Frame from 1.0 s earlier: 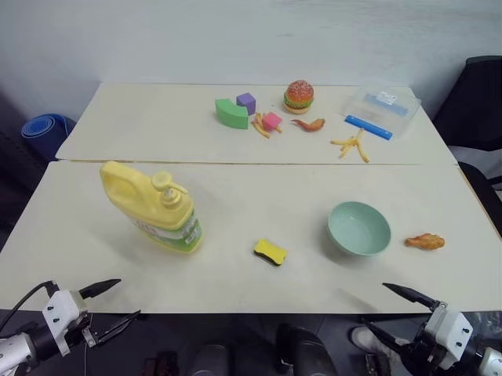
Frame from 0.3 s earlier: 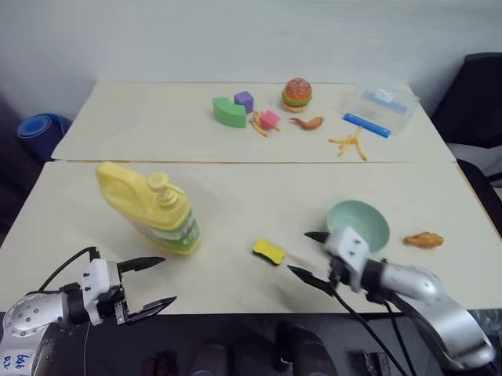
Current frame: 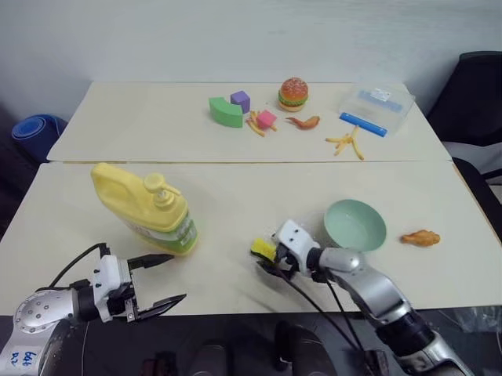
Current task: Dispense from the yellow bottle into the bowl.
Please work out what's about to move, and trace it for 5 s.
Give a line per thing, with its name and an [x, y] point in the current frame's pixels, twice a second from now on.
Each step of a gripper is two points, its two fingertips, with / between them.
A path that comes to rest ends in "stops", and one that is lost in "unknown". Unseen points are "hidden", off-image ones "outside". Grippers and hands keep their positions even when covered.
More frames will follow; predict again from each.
yellow sponge: [266, 251] [275, 245] [445, 233] [447, 250] [449, 259] [448, 258] hidden hidden [438, 247] stops
green bowl: [355, 226] [355, 226] [355, 226] [353, 225] [357, 226] [334, 220] [284, 214] [234, 208] [206, 198] [201, 196] [196, 197]
yellow pump bottle: [146, 210] [147, 210] [148, 211] [145, 212] [150, 210] [148, 211] [146, 212] [144, 212] [142, 211] [139, 214] [135, 219]
left gripper: [175, 256]/[187, 295] [191, 248]/[204, 288] [216, 244]/[226, 285] [211, 244]/[221, 285] [202, 242]/[214, 281] [192, 228]/[202, 262] [166, 188]/[173, 207] [140, 148]/[144, 153] [160, 155]/[163, 160] [167, 161]/[170, 166] [166, 167]/[169, 172]
right gripper: [271, 239]/[256, 261] [275, 237]/[256, 246] [444, 226]/[425, 227] [408, 230]/[392, 243] [338, 221]/[319, 243] [310, 230]/[303, 239] [274, 232]/[271, 242] [238, 234]/[238, 245] [213, 224]/[213, 236] [205, 219]/[204, 232] [201, 221]/[200, 233]

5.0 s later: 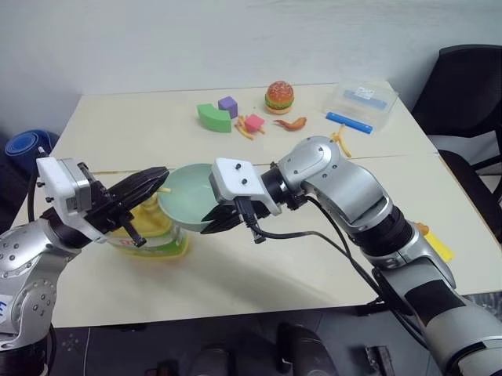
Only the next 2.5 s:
green bowl: [196, 197] [195, 197] [194, 196] [192, 195] [193, 188] [288, 204]
left gripper: [166, 167]/[169, 172] [162, 166]/[166, 171] [147, 154]/[151, 159] [153, 160]/[155, 164] [150, 157]/[152, 162] [151, 247]/[153, 251]
right gripper: [201, 221]/[200, 233] [200, 221]/[199, 233] [199, 220]/[199, 233] [198, 219]/[197, 232] [200, 213]/[199, 226] [283, 224]/[280, 231]

